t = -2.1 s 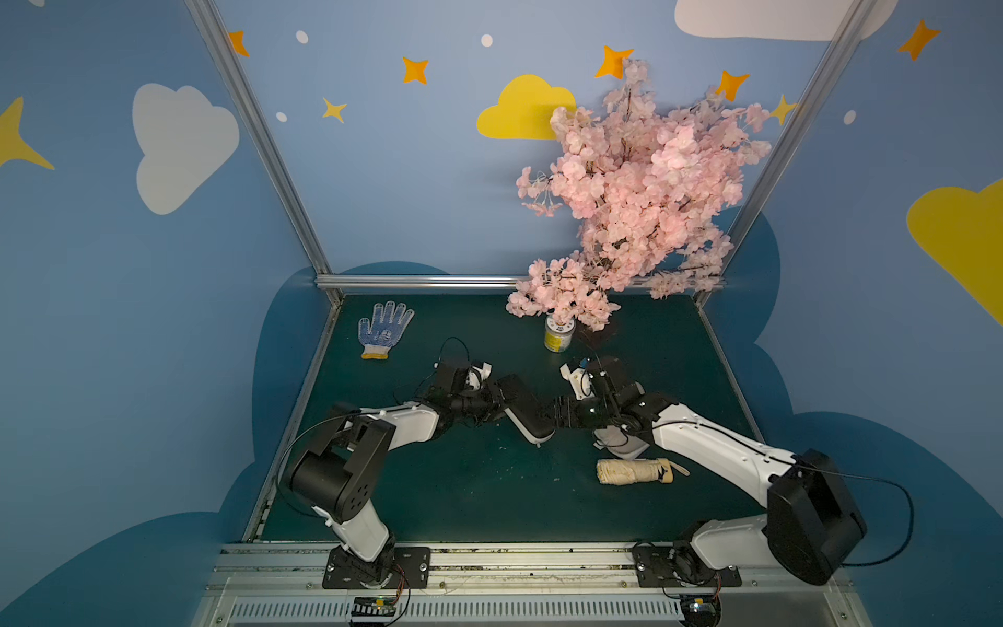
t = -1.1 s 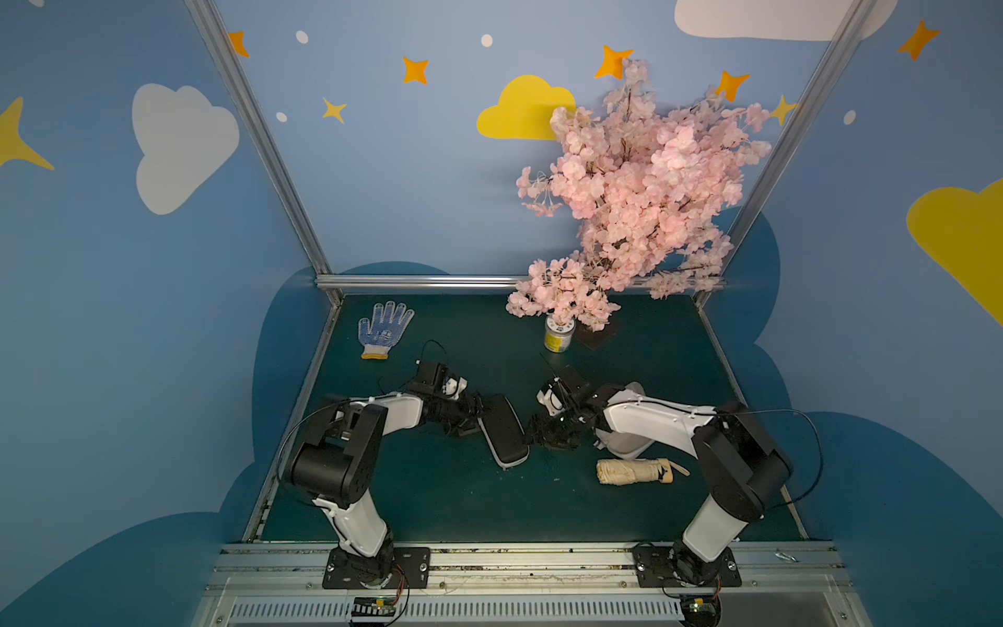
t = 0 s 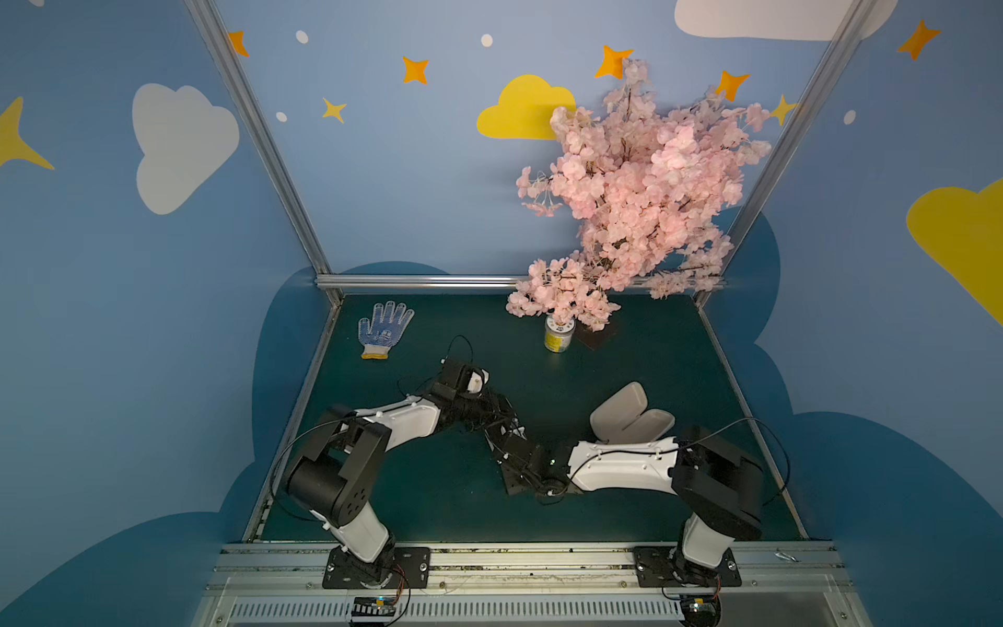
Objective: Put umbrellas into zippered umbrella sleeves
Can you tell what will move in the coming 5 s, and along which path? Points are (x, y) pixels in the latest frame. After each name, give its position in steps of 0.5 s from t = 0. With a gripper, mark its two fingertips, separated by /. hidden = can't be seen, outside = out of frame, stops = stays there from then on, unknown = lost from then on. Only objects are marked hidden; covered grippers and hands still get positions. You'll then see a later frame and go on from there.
left gripper: (505, 408)/(500, 420) (506, 413)/(501, 425) (504, 414)/(499, 425) (503, 414)/(499, 425) (504, 414)/(499, 425) (497, 411)/(489, 425) (475, 445)/(468, 457) (476, 442)/(471, 456) (480, 433)/(477, 447) (485, 430)/(482, 443) (488, 424)/(485, 438)
right gripper: (495, 447)/(497, 459) (487, 452)/(488, 463) (479, 457)/(481, 468) (470, 464)/(473, 475) (480, 460)/(482, 473) (509, 448)/(511, 461) (493, 450)/(495, 462) (484, 449)/(486, 462) (484, 448)/(486, 461) (493, 447)/(495, 459) (504, 443)/(505, 455)

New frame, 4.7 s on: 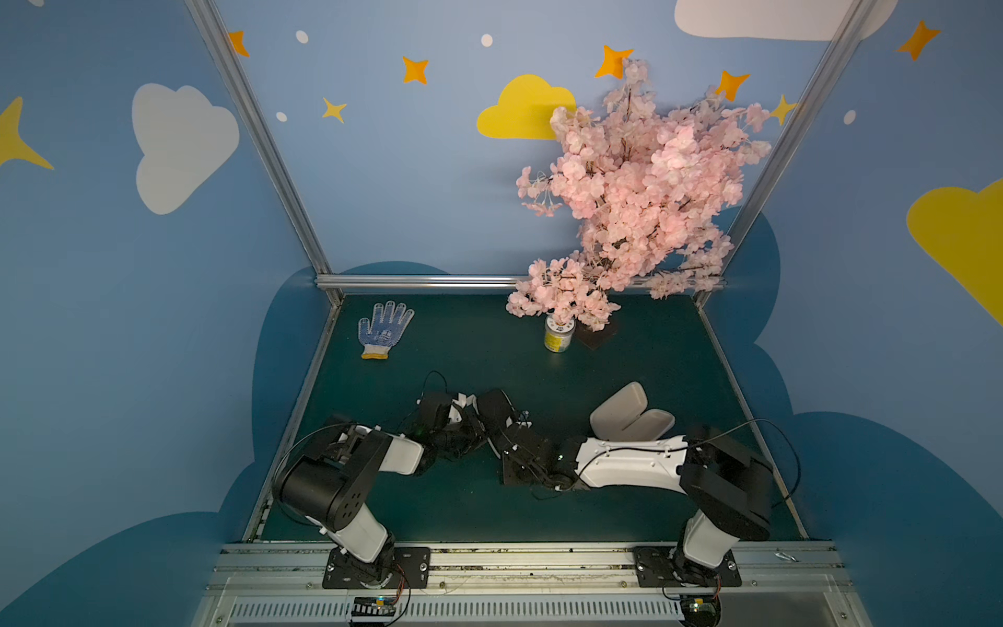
left gripper: (489, 426)/(486, 440) (488, 423)/(485, 436) (490, 417)/(485, 431) (488, 409)/(483, 423) (471, 415)/(466, 432) (474, 400)/(468, 417) (478, 415)/(472, 430) (482, 426)/(476, 440) (484, 419)/(478, 433) (486, 409)/(480, 425) (487, 409)/(481, 425)
right gripper: (500, 445)/(501, 458) (507, 440)/(509, 453) (509, 430)/(511, 443) (509, 428)/(511, 440) (499, 439)/(501, 452) (487, 440)/(489, 452) (485, 437)/(486, 450) (501, 434)/(502, 446) (514, 419)/(514, 433) (502, 418)/(505, 434) (484, 417)/(487, 430)

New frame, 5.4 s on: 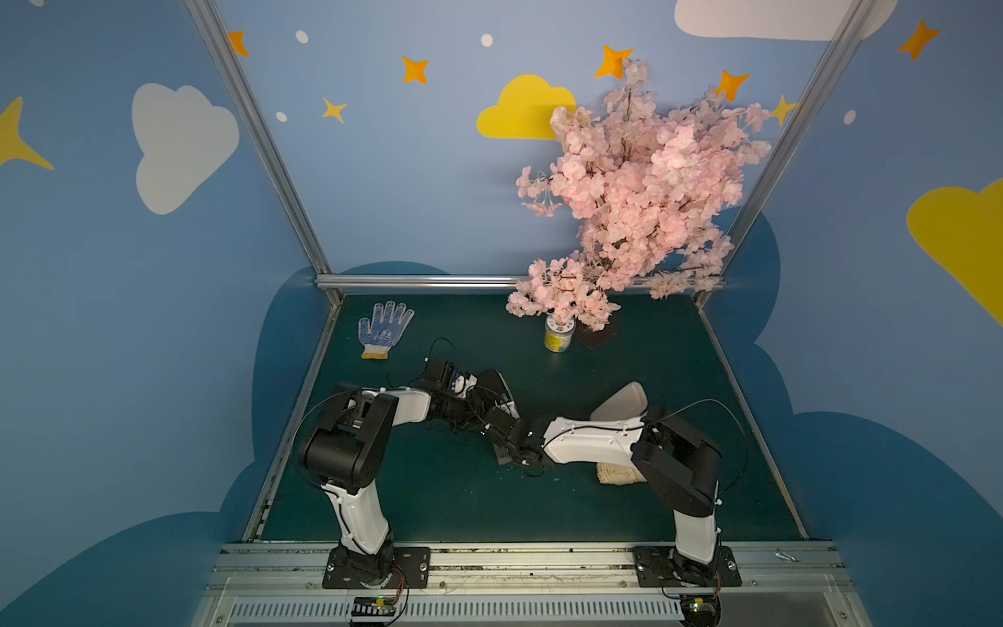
black zippered umbrella sleeve: (497, 406) (497, 405) (497, 408) (499, 414) (504, 419) (510, 422) stops
left gripper: (487, 408)/(481, 423) (486, 408)/(480, 423) (481, 400)/(475, 418) (467, 420)/(462, 434) (466, 430)/(462, 443) (474, 429)/(469, 441) (481, 427)/(476, 440) (489, 426)/(486, 439) (496, 425)/(493, 439) stops
right gripper: (480, 420)/(483, 433) (501, 419)/(503, 431) (504, 427)/(505, 439) (481, 433)/(483, 446) (472, 433)/(474, 445) (474, 431)/(476, 444) (480, 432)/(482, 445) (485, 433)/(488, 447) (489, 434)/(493, 448) stops

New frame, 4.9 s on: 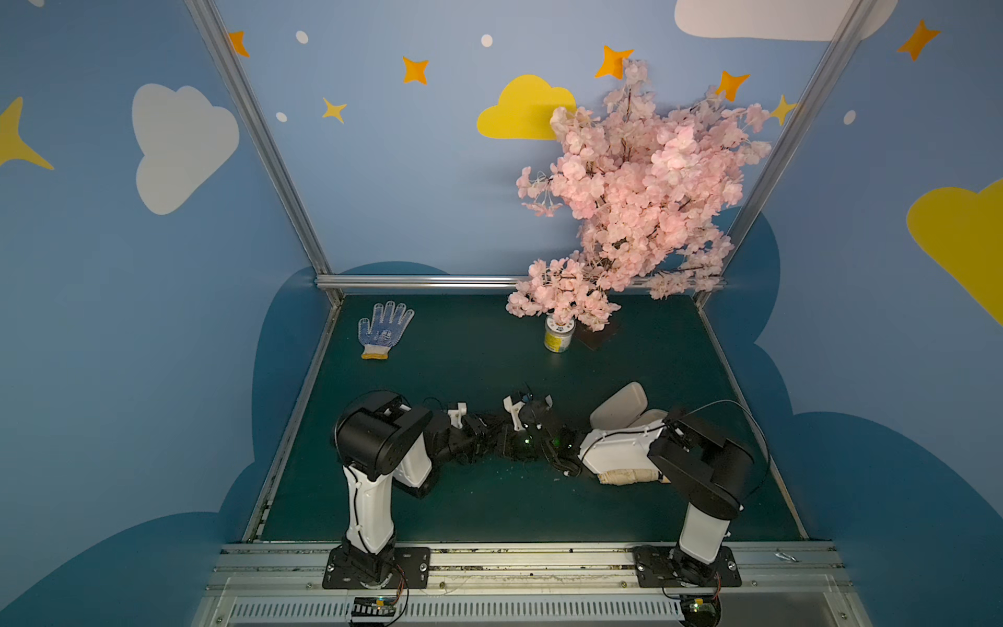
black zippered umbrella sleeve: (516, 423) (512, 422) (506, 421) (502, 425) (498, 428) (499, 429) (507, 430) (503, 434) (505, 421) (509, 415) (503, 406)
left gripper: (503, 425)/(500, 439) (498, 424)/(494, 439) (486, 424)/(482, 440) (483, 427)/(478, 444) (476, 422)/(470, 437) (488, 403)/(483, 414) (489, 415)/(487, 433) (483, 420)/(478, 440) (491, 422)/(489, 440) (497, 414)/(494, 430) (493, 402)/(488, 417)
right gripper: (497, 434)/(500, 448) (502, 435)/(505, 449) (517, 436)/(519, 450) (521, 427)/(523, 441) (529, 416)/(532, 431) (522, 415)/(528, 434) (523, 407)/(526, 421) (522, 414)/(525, 428) (522, 402)/(526, 417) (523, 397)/(528, 412) (529, 388)/(533, 404)

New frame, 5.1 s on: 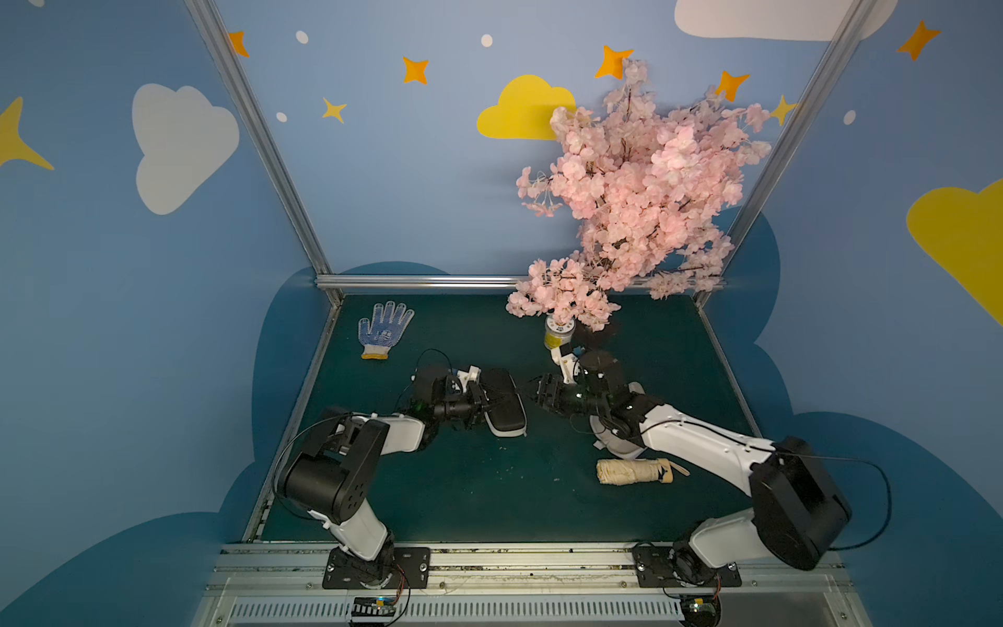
black zippered umbrella sleeve: (501, 403) (492, 381) (494, 386) (494, 387) (494, 388) (493, 394) (488, 403) (487, 399) (489, 401) (492, 405) (495, 409)
left gripper: (491, 400)/(486, 414) (492, 375)/(481, 387) (494, 381)/(483, 393) (494, 382)/(483, 395) (495, 383)/(483, 396) (494, 389)/(482, 401) (488, 398)/(476, 409) (487, 395)/(474, 406) (490, 396)/(476, 407) (493, 400)/(479, 410) (497, 404)/(481, 414)
right gripper: (531, 386)/(534, 401) (527, 431)/(530, 450) (509, 420)/(516, 433) (512, 423)/(519, 437) (514, 426)/(522, 442) (519, 425)/(528, 443) (519, 435)/(525, 452) (510, 441)/(514, 457) (510, 435)/(516, 449) (516, 428)/(523, 443) (522, 422)/(531, 437)

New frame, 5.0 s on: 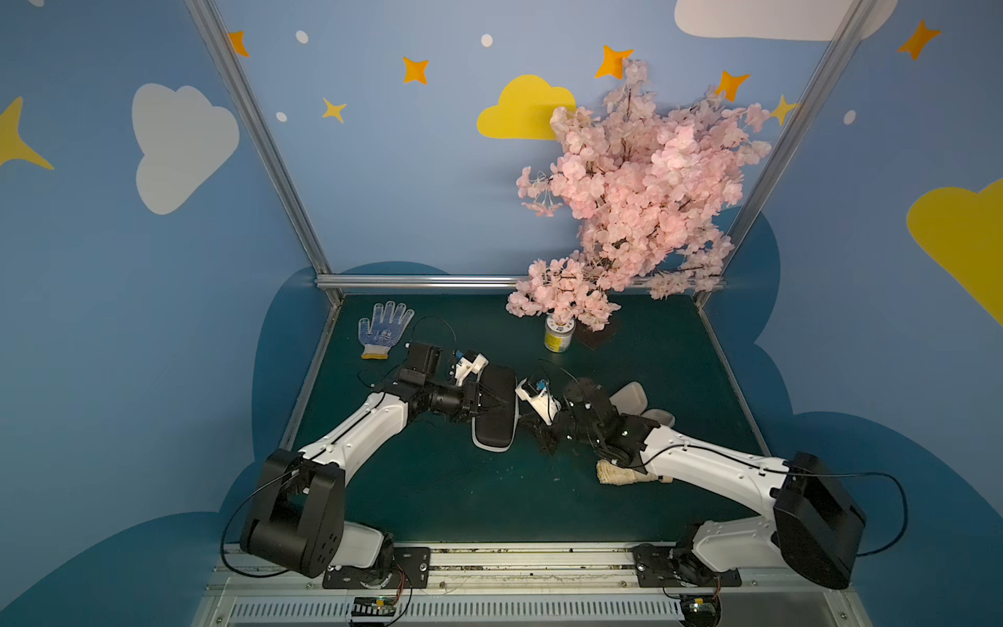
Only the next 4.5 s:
black zippered umbrella sleeve: (495, 409) (497, 416) (500, 423) (496, 427) (483, 428) (482, 429) (480, 426) (476, 420) (476, 412) (478, 411)
left gripper: (497, 404)/(481, 414) (495, 402)/(480, 414) (493, 399)/(479, 414) (484, 399)/(470, 417) (469, 427)/(454, 450) (474, 431)/(462, 454) (474, 424)/(464, 444) (468, 423)/(459, 441) (467, 419)/(456, 436) (470, 413)/(460, 428)
right gripper: (522, 422)/(531, 437) (526, 421)/(536, 438) (530, 421)/(540, 440) (528, 423)/(539, 444) (500, 436)/(507, 456) (489, 444)/(496, 462) (485, 447)/(492, 462) (488, 443)/(493, 455) (506, 433)/(509, 445) (524, 422)/(527, 435)

